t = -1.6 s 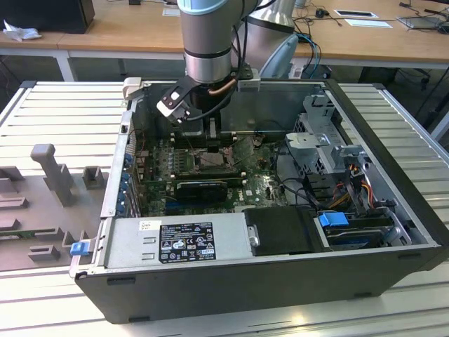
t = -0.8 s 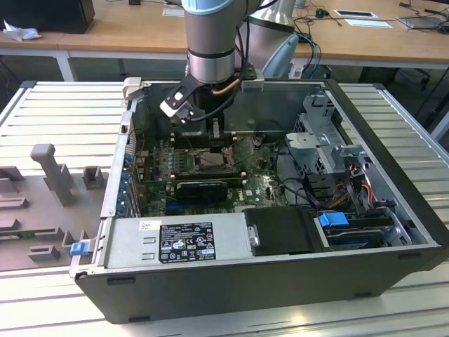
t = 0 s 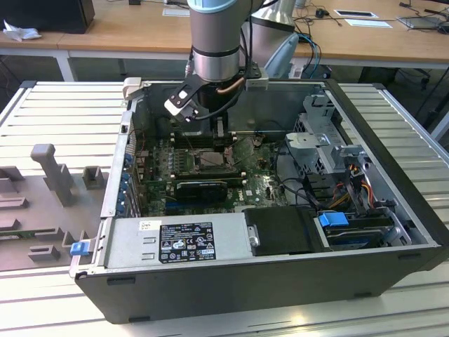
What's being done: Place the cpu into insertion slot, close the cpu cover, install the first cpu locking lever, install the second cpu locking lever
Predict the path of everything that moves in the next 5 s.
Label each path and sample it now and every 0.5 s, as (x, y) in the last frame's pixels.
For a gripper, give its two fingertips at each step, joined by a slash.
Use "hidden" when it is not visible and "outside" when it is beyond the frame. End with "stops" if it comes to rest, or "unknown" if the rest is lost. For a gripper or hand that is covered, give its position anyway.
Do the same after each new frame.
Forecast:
gripper: (219, 152)/(219, 152) (220, 152)/(220, 152) (221, 146)/(221, 146) (222, 143)/(222, 143) (228, 143)/(228, 143) (233, 143)/(233, 143) (237, 142)/(237, 142) (246, 142)/(246, 142) (251, 142)/(251, 142) (257, 142)/(257, 142) (262, 143)/(261, 142)

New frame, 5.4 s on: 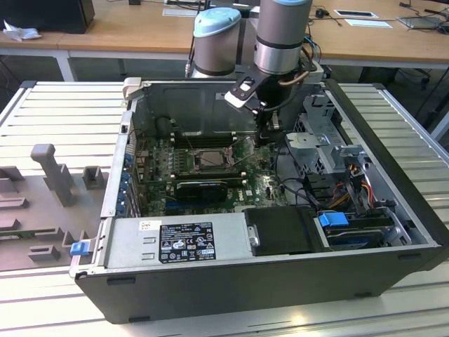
metal CPU socket cover: (241, 150) (239, 148) (234, 147) (230, 146) (228, 146) (224, 149) (220, 153) (215, 156) (212, 159) stops
gripper: (262, 145)/(261, 145) (254, 146)/(254, 145) (245, 146)/(245, 146) (242, 146)/(242, 146) (239, 146)/(239, 146) (235, 147)/(235, 147) (231, 148)/(231, 148) (230, 150)/(229, 150) (227, 150)/(227, 150) (225, 150)/(225, 150) (223, 150)/(223, 150)

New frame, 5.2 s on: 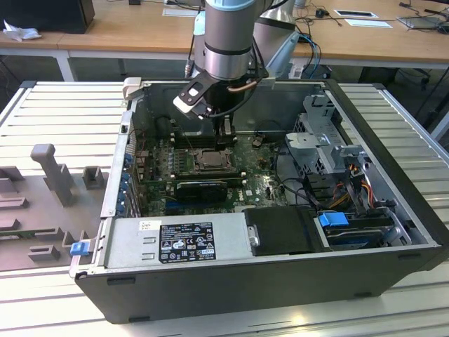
gripper: (221, 150)/(221, 150) (216, 150)/(216, 150) (212, 150)/(212, 150) (212, 150)/(212, 149) (212, 148)/(212, 148) (212, 147)/(212, 147) (212, 146)/(212, 146) (213, 142)/(213, 142) (213, 136)/(213, 136) stops

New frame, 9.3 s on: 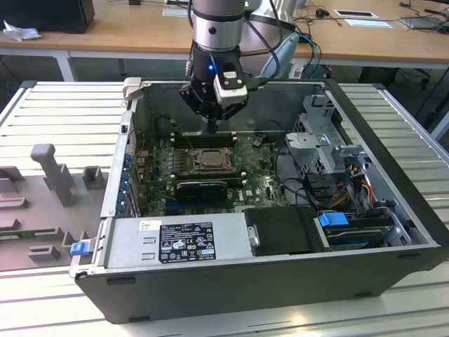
gripper: (212, 133)/(212, 133) (212, 133)/(212, 133) (212, 134)/(212, 134) (212, 134)/(212, 134) (212, 131)/(212, 131) (210, 130)/(210, 130) (208, 130)/(208, 130) (206, 130)/(206, 130) (204, 130)/(204, 130) stops

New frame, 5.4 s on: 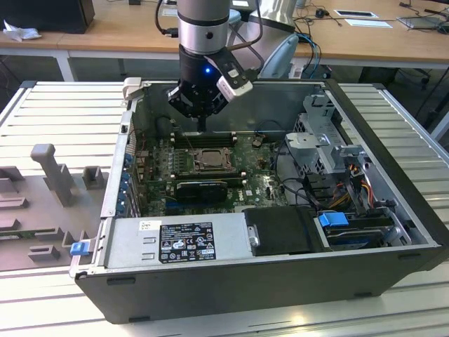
metal CPU locking lever: (187, 138) (187, 138) (187, 138) (187, 138) (187, 138) (187, 138) (187, 137) (188, 137) (193, 138) (199, 140) (204, 142)
gripper: (201, 130)/(201, 131) (198, 131)/(197, 131) (194, 132)/(194, 132) (191, 135)/(191, 135) (180, 136)/(180, 136) (176, 136)/(176, 137) (177, 134)/(176, 134) (179, 133)/(179, 133) (187, 133)/(186, 133) (200, 134)/(200, 134) (203, 135)/(202, 135)

